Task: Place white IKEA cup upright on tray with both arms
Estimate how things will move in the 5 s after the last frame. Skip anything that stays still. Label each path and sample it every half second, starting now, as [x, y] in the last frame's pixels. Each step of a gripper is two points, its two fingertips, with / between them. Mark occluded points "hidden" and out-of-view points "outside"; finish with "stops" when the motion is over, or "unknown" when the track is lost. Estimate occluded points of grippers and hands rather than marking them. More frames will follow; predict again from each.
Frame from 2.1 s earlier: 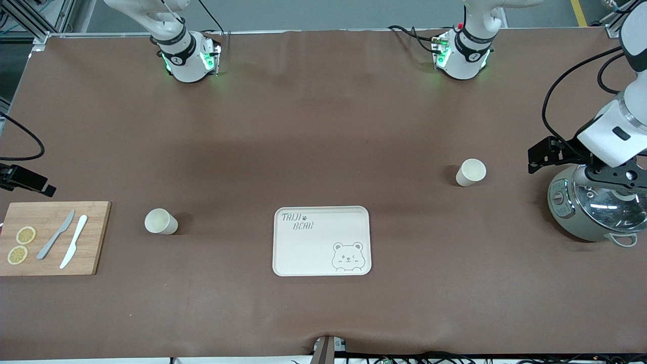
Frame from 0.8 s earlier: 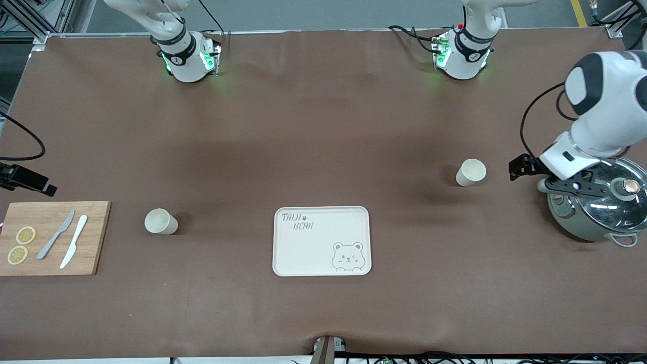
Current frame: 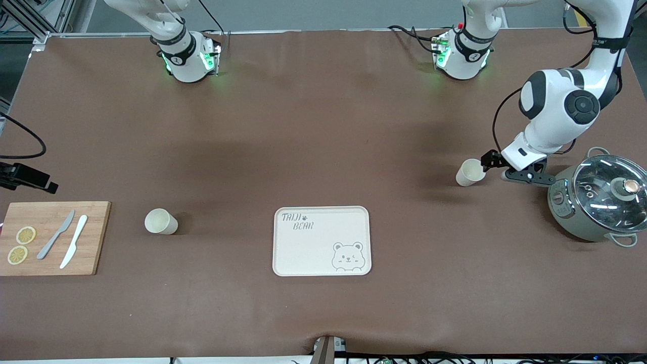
white cup: [471, 172] [471, 172] [471, 172] [471, 172] [469, 173] [461, 184] [407, 201] [358, 206] [342, 214] [343, 219] [347, 221]
robot's left gripper: [485, 170]/[513, 175] [475, 174]/[502, 179] [468, 174]/[494, 178] [465, 173]/[491, 178] [473, 176]/[479, 178] [471, 185]/[472, 185] [418, 201]/[419, 201] [368, 206]/[369, 205] [342, 212]/[343, 212] [349, 218]/[350, 218] [356, 221]/[357, 221]
robot's right gripper: [19, 186]/[55, 189] [34, 202]/[70, 202] [72, 220]/[106, 219] [88, 229]/[120, 227] [99, 236]/[129, 233] [113, 231]/[140, 226] [118, 225]/[145, 219] [128, 227]/[154, 221] [133, 228]/[159, 221] stops

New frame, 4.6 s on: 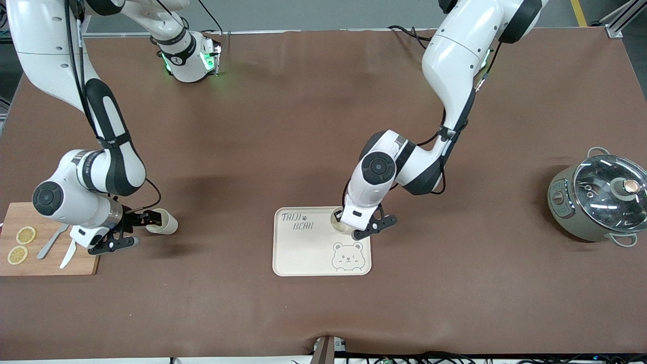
white cup: [161, 221] [161, 221] [161, 221] [161, 222] [165, 225] [197, 233] [259, 227] [277, 228] [296, 228] stops
robot's left gripper: [350, 218]/[351, 218] [358, 222]/[359, 222] [351, 227]/[368, 220] [351, 228]/[378, 217] [421, 221]/[454, 213] [505, 210]/[543, 210] [542, 170]/[581, 173] [537, 164]/[576, 168] [517, 167]/[558, 174] [523, 169]/[565, 175] [523, 169]/[567, 176]
robot's right gripper: [133, 230]/[159, 223] [133, 230]/[159, 223] [135, 229]/[161, 223] [147, 228]/[155, 226] [152, 230]/[153, 230] [186, 235]/[187, 235] [255, 224]/[256, 225] [279, 229]/[280, 229] [289, 227]/[290, 227] [281, 223]/[297, 228] [188, 146]/[226, 151]

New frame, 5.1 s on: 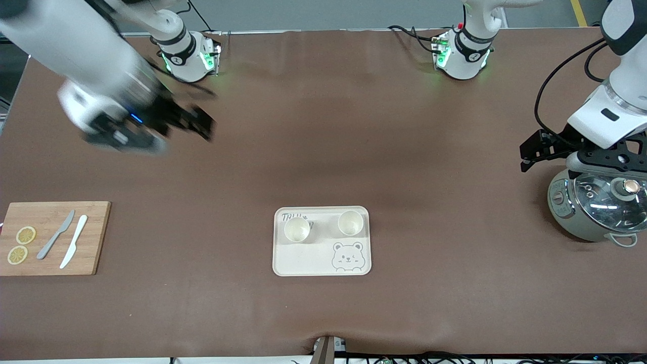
robot's left gripper: [524, 169]/[568, 176] [521, 172]/[564, 178] [522, 173]/[564, 179] [522, 176]/[564, 182] [524, 178]/[566, 183] stops
robot's right gripper: [168, 131]/[207, 134] [50, 85]/[93, 88] [47, 140]/[88, 139] [4, 149]/[49, 148] [9, 152]/[51, 152] [0, 155]/[42, 155] [0, 156]/[44, 154] outside/[41, 153] outside/[33, 153] outside/[34, 153] outside/[39, 153]

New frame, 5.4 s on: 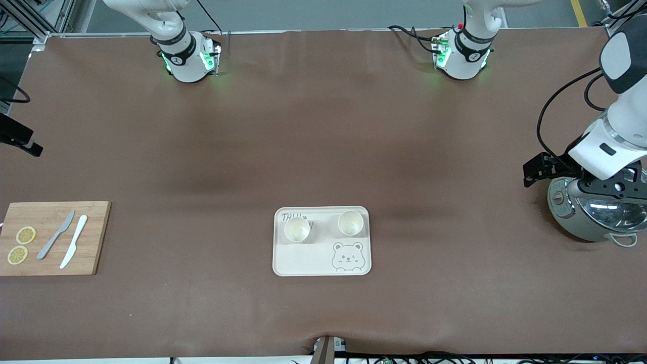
robot's left gripper: [527, 184]/[568, 188] [528, 184]/[569, 188] [529, 187]/[570, 190] [526, 187]/[567, 190] [525, 188]/[566, 191] [528, 188]/[570, 191] [540, 174]/[583, 176] [542, 159]/[586, 160] [558, 139]/[602, 139] [543, 138]/[586, 140] [549, 140]/[592, 141]
robot's right gripper: outside/[39, 153] outside/[38, 151] outside/[39, 151] outside/[41, 152] [10, 160]/[50, 155] [15, 160]/[56, 155] [14, 160]/[55, 155] [15, 160]/[56, 155] [23, 162]/[63, 157] [14, 161]/[55, 156] [14, 162]/[55, 156]

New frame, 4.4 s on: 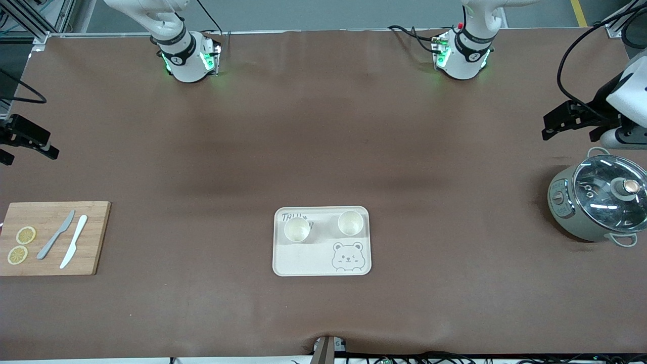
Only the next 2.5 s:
robot's left gripper: [545, 137]/[588, 138] [548, 140]/[591, 141] [560, 139]/[602, 139] [566, 140]/[608, 138] [572, 139]/[615, 139] [554, 138]/[597, 140]

